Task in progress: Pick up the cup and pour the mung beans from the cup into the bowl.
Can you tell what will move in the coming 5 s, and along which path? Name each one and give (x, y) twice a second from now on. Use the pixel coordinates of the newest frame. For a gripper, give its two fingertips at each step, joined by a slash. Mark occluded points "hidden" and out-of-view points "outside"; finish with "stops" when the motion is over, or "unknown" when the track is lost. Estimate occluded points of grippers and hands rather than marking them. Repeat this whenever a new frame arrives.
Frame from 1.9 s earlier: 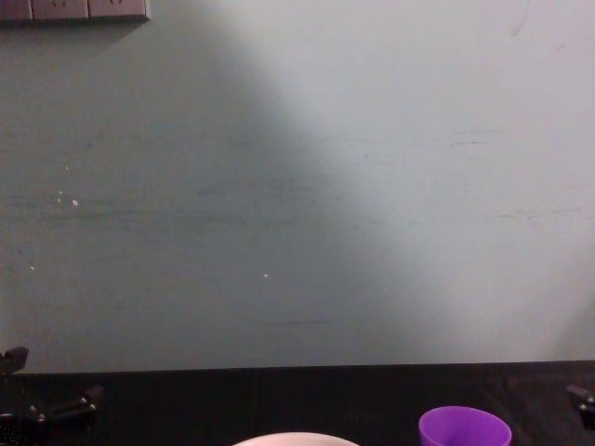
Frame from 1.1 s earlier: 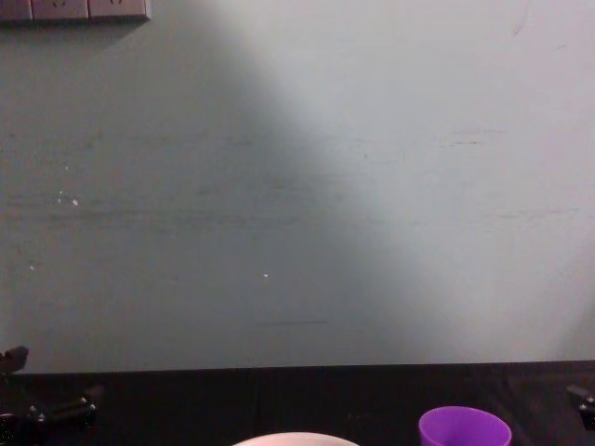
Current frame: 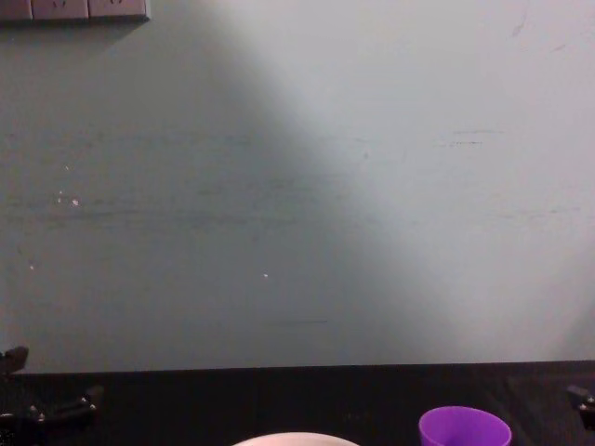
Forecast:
purple plastic cup: (464, 439) (464, 439) (464, 439) (464, 439) (464, 439) (464, 439) (464, 439) (464, 439) (465, 426) (467, 410) (469, 394)
right gripper: (570, 395)/(593, 367) (570, 395)/(593, 367) outside outside outside (443, 444)/(520, 443) (430, 444)/(504, 441) (416, 444)/(488, 439) (415, 431)/(486, 417) (418, 411)/(486, 391) (420, 392)/(487, 364)

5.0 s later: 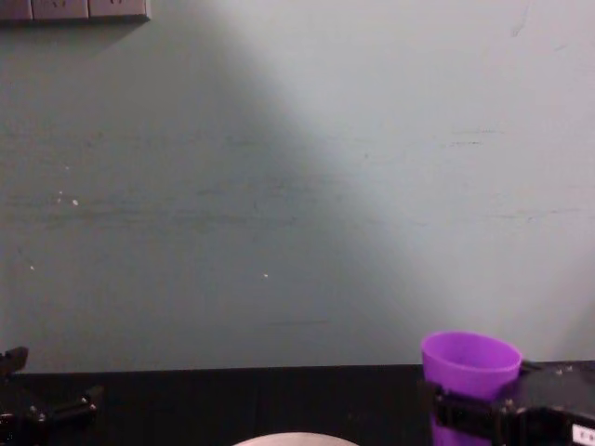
purple plastic cup: (469, 394) (474, 378) stops
right gripper: (420, 392)/(487, 364) (423, 371)/(491, 348) stops

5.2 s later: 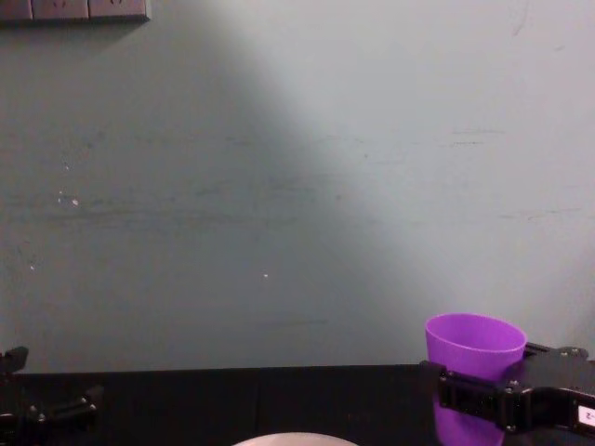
purple plastic cup: (474, 379) (474, 379) (473, 377) (459, 370) (413, 368) (388, 375) (366, 384) (354, 391) (347, 397) (342, 402) (340, 402)
right gripper: (423, 373)/(491, 349) (423, 373)/(491, 349) (422, 371)/(489, 347) (410, 371)/(473, 336) (377, 393)/(420, 328) (357, 405)/(387, 331) (340, 416)/(360, 338) (331, 424)/(342, 344) (328, 432)/(330, 350) (324, 438)/(320, 355) (322, 441)/(315, 358)

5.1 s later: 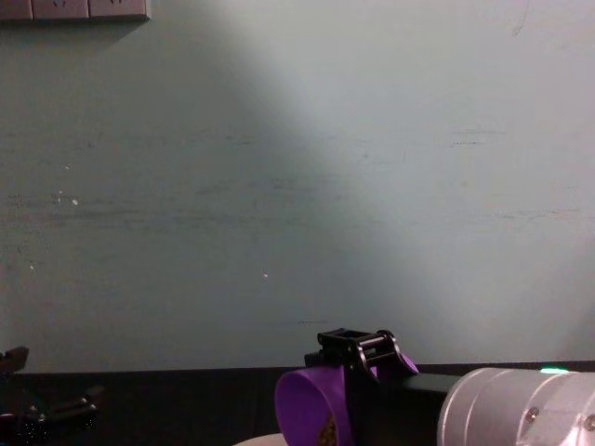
purple plastic cup: (339, 402) (337, 402) (335, 401) (334, 402) (336, 404) (335, 404) (335, 404) (335, 403) (336, 400) (337, 395) (334, 390)
mung beans: (328, 433) (321, 434) (321, 434) (320, 434) (320, 435) (318, 437) (316, 438) (317, 441) (321, 442) (325, 442) hidden
right gripper: (322, 441)/(314, 359) (319, 442)/(310, 361) (318, 442)/(308, 361) (318, 443)/(306, 363) (320, 444)/(306, 365) (321, 444)/(304, 366) (322, 444)/(301, 367) (323, 444)/(300, 366) (326, 442)/(297, 366) (330, 436)/(293, 364) (332, 430)/(286, 365)

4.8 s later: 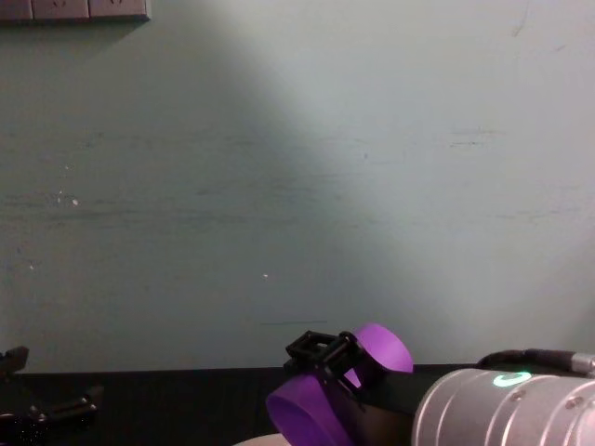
purple plastic cup: (336, 391) (331, 387) (324, 380) (314, 392) (329, 384) (369, 369) (411, 364) (445, 372) (448, 389) (448, 405) (449, 419)
right gripper: (331, 433)/(289, 364) (335, 427)/(282, 367) (329, 398)/(264, 361) (322, 403)/(254, 380) (328, 406)/(277, 355) (348, 404)/(345, 319) (383, 393)/(408, 314) (409, 399)/(455, 335) (405, 401)/(467, 361) (403, 412)/(470, 381) (403, 426)/(473, 400)

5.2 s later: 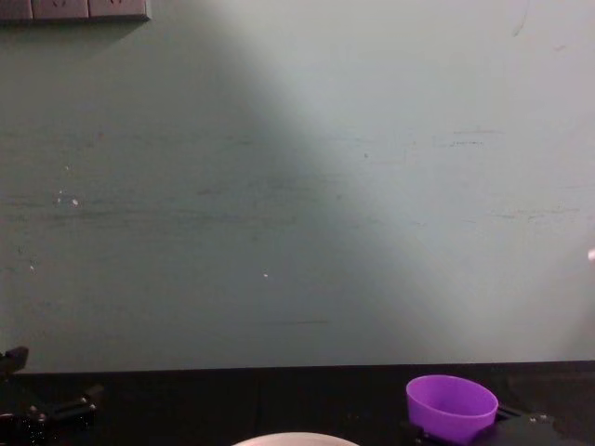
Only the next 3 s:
right gripper: (403, 431)/(474, 408) (393, 436)/(476, 405) (414, 349)/(484, 321) (505, 334)/(582, 313) (525, 400)/(593, 374) (529, 411)/(593, 383) (527, 408)/(593, 381)

